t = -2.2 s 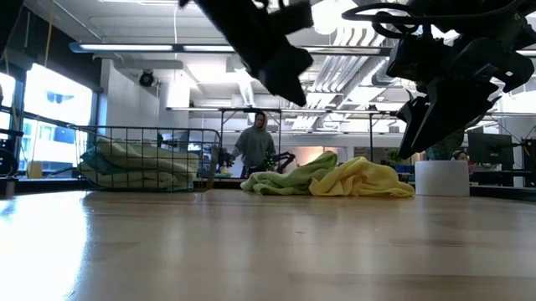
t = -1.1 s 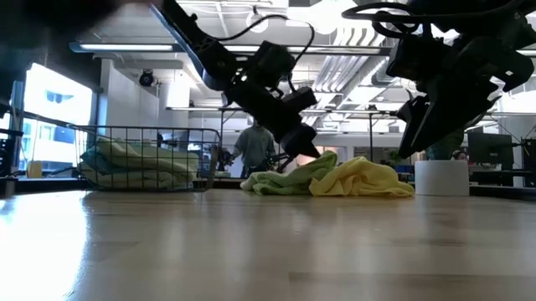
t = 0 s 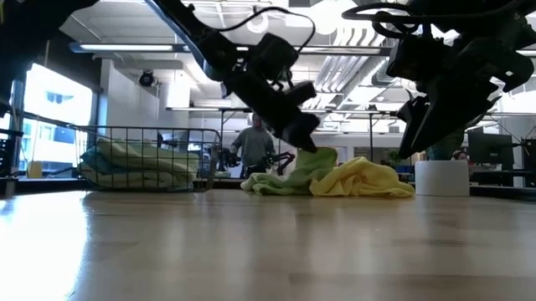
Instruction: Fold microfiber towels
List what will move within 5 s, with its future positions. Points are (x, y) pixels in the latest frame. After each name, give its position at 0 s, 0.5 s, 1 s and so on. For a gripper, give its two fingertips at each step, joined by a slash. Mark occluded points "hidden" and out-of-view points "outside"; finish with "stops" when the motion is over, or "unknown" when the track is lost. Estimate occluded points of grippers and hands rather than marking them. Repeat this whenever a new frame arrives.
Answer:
green microfiber towel: (296, 176) (307, 163) (305, 156) (302, 158) (302, 162) (302, 164) (302, 167) (301, 168) stops
robot's left gripper: (314, 143)/(314, 143) (328, 102)/(328, 102) (320, 78)/(320, 78) (314, 69)/(314, 69) (315, 75)/(315, 75) (305, 86)/(305, 86) (294, 95)/(294, 95) (294, 95)/(294, 95) (286, 101)/(286, 101) stops
robot's right gripper: (413, 150)/(401, 157) (413, 150)/(401, 157) (415, 147)/(411, 160) (413, 147)/(411, 160) (390, 137)/(392, 151) (381, 131)/(383, 145) (398, 164)/(383, 160) (382, 200)/(364, 183) (371, 189)/(355, 170) (358, 205)/(343, 188) (346, 196)/(337, 186)

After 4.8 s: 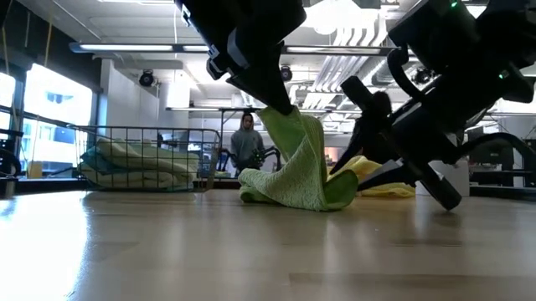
green microfiber towel: (299, 169) (295, 168) (302, 150) (330, 106) (296, 92) (293, 94) (293, 90) (283, 102) (293, 135) (295, 167) (293, 185)
robot's left gripper: (287, 101)/(287, 101) (286, 101)/(286, 101) (273, 64)/(273, 64) (257, 17)/(257, 17) outside outside outside outside outside (223, 72)/(224, 72) (200, 135)/(200, 135)
robot's right gripper: (347, 198)/(333, 182) (342, 192)/(341, 191) (361, 156)/(361, 156) (379, 19)/(379, 19) (385, 24)/(385, 24) (373, 2)/(373, 2) (354, 25)/(354, 25) (386, 57)/(386, 57) (447, 89)/(447, 89) (406, 120)/(406, 120) (383, 180)/(383, 180)

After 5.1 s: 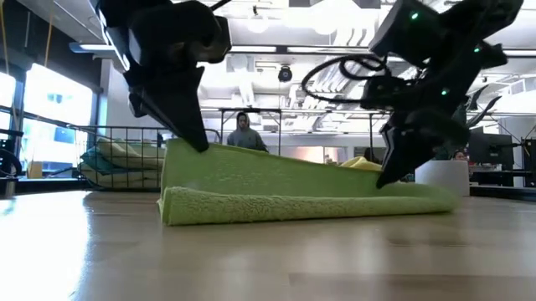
green microfiber towel: (293, 189) (293, 194) (294, 195) (296, 202) (296, 204) (296, 204) (286, 207) stops
robot's left gripper: (201, 137)/(201, 137) (196, 160)/(196, 160) (190, 171)/(190, 171) (194, 163)/(196, 165) (196, 160)/(197, 160) (185, 190)/(186, 191) (175, 199)/(176, 199) (171, 200)/(171, 200) (175, 199)/(176, 199) (179, 198)/(180, 198) (181, 197)/(182, 197)
robot's right gripper: (379, 187)/(379, 187) (360, 179)/(360, 179) (357, 178)/(357, 178) (356, 178)/(355, 173) (406, 187)/(402, 186) (415, 192)/(413, 191) (387, 185)/(389, 193) (379, 187)/(382, 191) (379, 176)/(382, 184) (371, 180)/(381, 201) (361, 194)/(368, 209)

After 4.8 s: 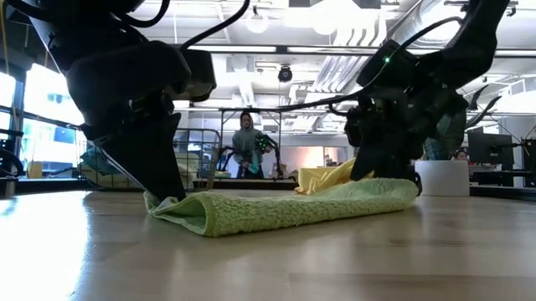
green microfiber towel: (285, 208) (290, 207) (333, 204) (352, 191) (348, 188) (320, 184) (301, 184) (295, 189) (292, 193) (287, 195) (283, 196)
robot's left gripper: (181, 197)/(181, 197) (186, 195)/(187, 194) (226, 160)/(226, 159) (228, 112)/(228, 109) (200, 87)/(199, 83) (162, 91)/(160, 88) (185, 128)/(184, 127) (198, 186)/(198, 187) (198, 189)/(198, 190) (184, 190)/(183, 190) (266, 114)/(267, 112)
robot's right gripper: (355, 183)/(364, 205) (369, 205)/(370, 207) (389, 201)/(389, 201) (384, 167)/(384, 167) (357, 175)/(357, 175) (323, 171)/(323, 171) (307, 155)/(307, 155) (293, 181)/(293, 181) (272, 159)/(286, 170) (309, 157)/(320, 162) (332, 182)/(339, 180)

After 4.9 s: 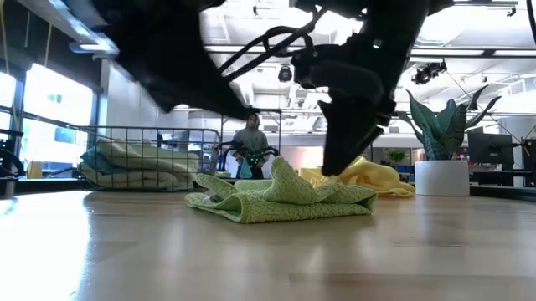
green microfiber towel: (283, 196) (282, 196) (279, 196) (274, 196) (258, 193) (253, 194) (247, 199) (248, 201) (261, 200) (291, 196) (304, 195)
robot's left gripper: (247, 106)/(247, 104) (290, 127)/(291, 126) (294, 148)/(295, 148) (278, 185)/(279, 186) (224, 149)/(224, 149) (225, 143)/(226, 143) (209, 186)/(209, 186) (251, 149)/(252, 147) (235, 170)/(235, 170) (273, 204)/(275, 204) (286, 194)/(288, 194)
robot's right gripper: (326, 174)/(335, 174) (336, 203)/(341, 195) (330, 205)/(336, 197) (329, 205)/(335, 196) (323, 202)/(330, 194) (318, 201)/(325, 193) (329, 176)/(333, 169) (387, 133)/(388, 127) (390, 119)/(393, 121) (398, 173)/(404, 180) (390, 167)/(401, 187)

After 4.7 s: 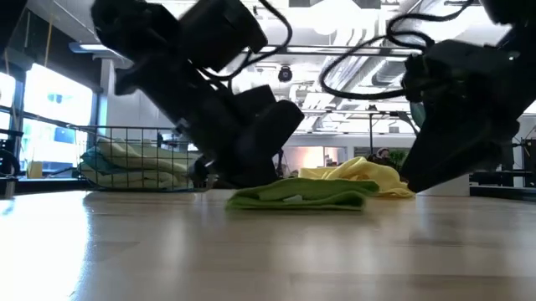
green microfiber towel: (302, 195) (306, 196) (309, 196) (309, 196) (309, 196) (309, 196) (312, 196) (314, 196) (293, 179) (266, 157) (229, 152)
robot's left gripper: (274, 199)/(276, 198) (293, 167)/(295, 167) (247, 132)/(251, 130) (218, 162)/(232, 155) (214, 162)/(230, 154) (223, 187)/(247, 165) (237, 194)/(263, 169) (255, 190)/(275, 171) (261, 181)/(261, 180) (249, 108)/(249, 108) (253, 56)/(253, 56)
robot's right gripper: (401, 177)/(409, 188) (376, 162)/(388, 183) (372, 179)/(381, 190) stops

